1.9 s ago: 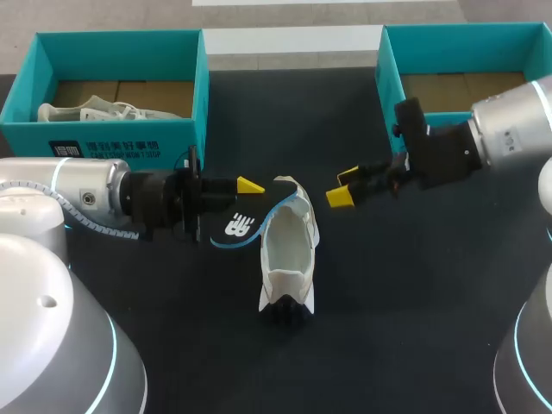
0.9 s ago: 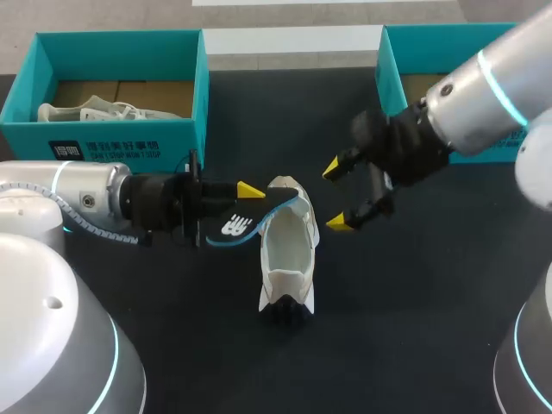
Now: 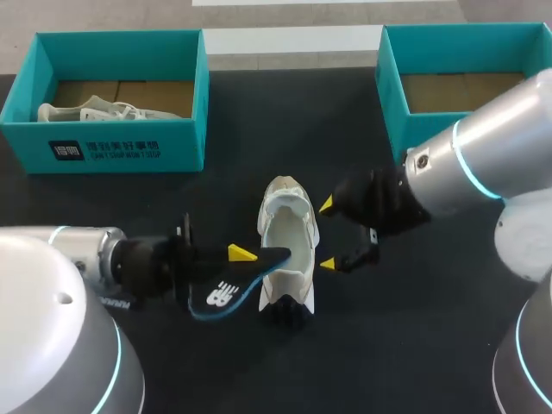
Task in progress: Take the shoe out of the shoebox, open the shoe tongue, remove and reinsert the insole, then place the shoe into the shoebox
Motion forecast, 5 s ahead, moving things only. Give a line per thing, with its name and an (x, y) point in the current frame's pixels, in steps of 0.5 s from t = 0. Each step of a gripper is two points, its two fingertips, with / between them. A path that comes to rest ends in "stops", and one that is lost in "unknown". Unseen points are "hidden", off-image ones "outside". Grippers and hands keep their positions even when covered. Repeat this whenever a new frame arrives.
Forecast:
black insole with blue edge: (233, 279) (238, 272) (242, 271) (242, 270) (247, 274) (254, 274) (263, 275) (271, 269) (278, 262) (284, 254) (285, 255)
robot's left gripper: (255, 263)/(255, 267) (260, 260)/(260, 264) (264, 260)/(264, 263) (265, 259)/(265, 262) (268, 266)/(268, 269) (267, 266)/(267, 269) (275, 266)/(275, 269) (277, 260)/(277, 263) (278, 255)/(277, 258) (282, 233)/(280, 257) (280, 258)/(280, 261)
robot's right gripper: (325, 267)/(324, 220) (322, 271)/(323, 225) (318, 269)/(320, 222) (311, 269)/(316, 222) stops

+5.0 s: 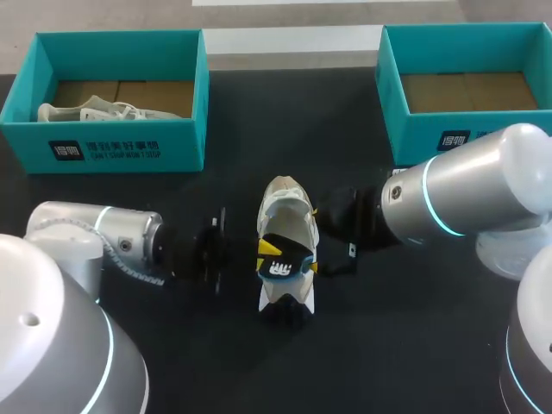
black insole with blue edge: (285, 255) (286, 247) (287, 245) (287, 242) stops
robot's left gripper: (280, 258)/(280, 261) (281, 255)/(281, 258) (282, 242)/(281, 260) (284, 259)/(284, 262) (277, 254)/(277, 257) (282, 245)/(281, 256) (283, 259)/(283, 262) (285, 253)/(285, 255) (283, 242)/(282, 261) (285, 258)/(285, 262) (282, 254)/(282, 263)

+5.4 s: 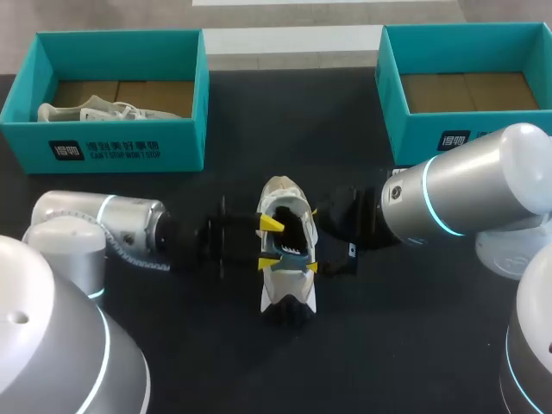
robot's left gripper: (282, 234)/(281, 259) (279, 220)/(272, 262) (270, 203)/(251, 241) (271, 191)/(234, 228) (271, 190)/(235, 227) (268, 191)/(225, 223) (256, 189)/(229, 201) (245, 195)/(244, 195) (249, 216)/(248, 216) (272, 238)/(271, 238) (281, 252)/(281, 252)
robot's right gripper: (311, 268)/(316, 222) (311, 268)/(316, 222) (311, 268)/(316, 222) (324, 266)/(327, 220) (363, 248)/(362, 202) (393, 235)/(387, 187) (405, 229)/(397, 181) stops

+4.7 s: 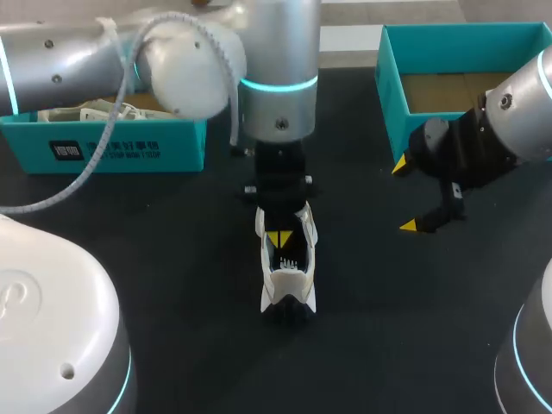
robot's left gripper: (278, 245)/(277, 245) (288, 254)/(287, 254) (291, 270)/(290, 270) (290, 275)/(289, 275) (293, 283)/(292, 283) (287, 244)/(286, 244) (289, 241)/(268, 243) (305, 239)/(259, 243) (302, 236)/(255, 241) (308, 224)/(260, 230) (302, 199)/(254, 205)

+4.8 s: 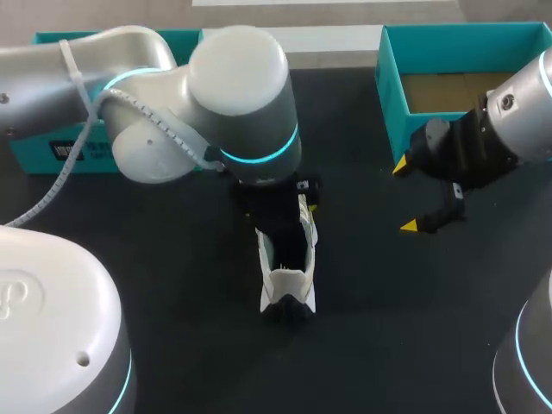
robot's left gripper: (306, 210)/(258, 217) (294, 200)/(264, 203) (292, 221)/(271, 222) (291, 224)/(272, 225) (296, 227)/(266, 237) (289, 218)/(241, 233) (277, 235)/(238, 263) (266, 234)/(246, 275) (275, 251)/(270, 297) (290, 268)/(291, 314) (288, 282)/(291, 327)

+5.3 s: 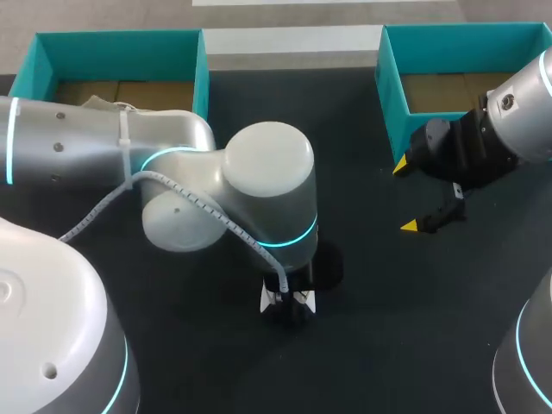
white sneaker: (287, 248) (286, 248) (281, 231) (263, 180) (244, 129) (225, 115) (169, 88) (100, 63) (59, 46) (48, 36) (45, 31)
robot's left gripper: (290, 289)/(292, 327) (291, 304)/(292, 316) (281, 288)/(282, 296) (249, 237)/(248, 244) (232, 184)/(230, 191) (217, 172)/(215, 179) (133, 130)/(128, 135) (60, 96)/(54, 100) (5, 73)/outside (4, 73)/outside outside

